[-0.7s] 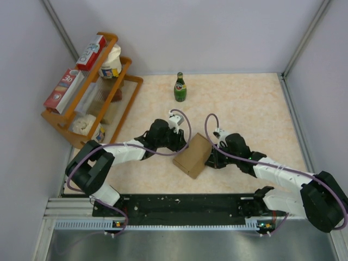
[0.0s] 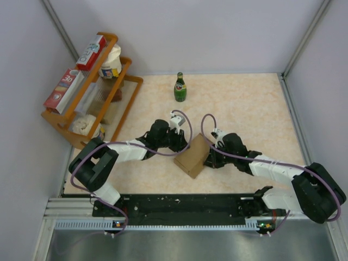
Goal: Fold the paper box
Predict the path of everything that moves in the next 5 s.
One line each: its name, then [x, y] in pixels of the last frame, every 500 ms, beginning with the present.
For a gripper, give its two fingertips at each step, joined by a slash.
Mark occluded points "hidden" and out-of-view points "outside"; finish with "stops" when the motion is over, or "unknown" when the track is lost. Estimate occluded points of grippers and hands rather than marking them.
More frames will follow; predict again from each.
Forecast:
brown paper box: [194, 156] [194, 155] [194, 155] [197, 165] [199, 169] stops
robot's left gripper: [188, 145]/[190, 147] [188, 145]/[190, 146] [188, 146]/[190, 147] [190, 159]/[191, 160] [179, 153]/[183, 155] [186, 154]/[186, 154] [192, 159]/[192, 159] [185, 158]/[185, 158] [182, 175]/[182, 175] [186, 184]/[186, 184] [189, 187]/[189, 187]
robot's right gripper: [203, 164]/[204, 164] [201, 163]/[202, 162] [203, 161]/[203, 161] [213, 163]/[214, 163] [216, 163]/[217, 163] [215, 161]/[216, 161] [212, 160]/[212, 160] [219, 160]/[219, 160] [220, 180]/[220, 180] [212, 187]/[212, 187] [210, 187]/[210, 187]

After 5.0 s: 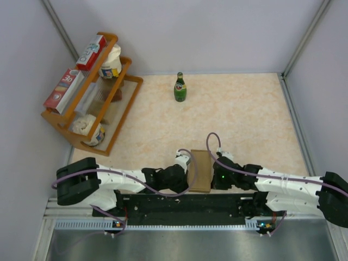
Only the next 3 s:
robot's left gripper: [188, 187]/[188, 187] [168, 176]/[178, 179] [157, 165]/[174, 169] [149, 171]/[167, 173] [146, 168]/[164, 172] [143, 155]/[160, 158] [146, 152]/[163, 156]
robot's right gripper: [210, 186]/[210, 186] [215, 176]/[226, 176] [216, 170]/[235, 169] [217, 168]/[235, 170] [217, 166]/[236, 166] [212, 157]/[230, 156] [215, 152]/[234, 152]

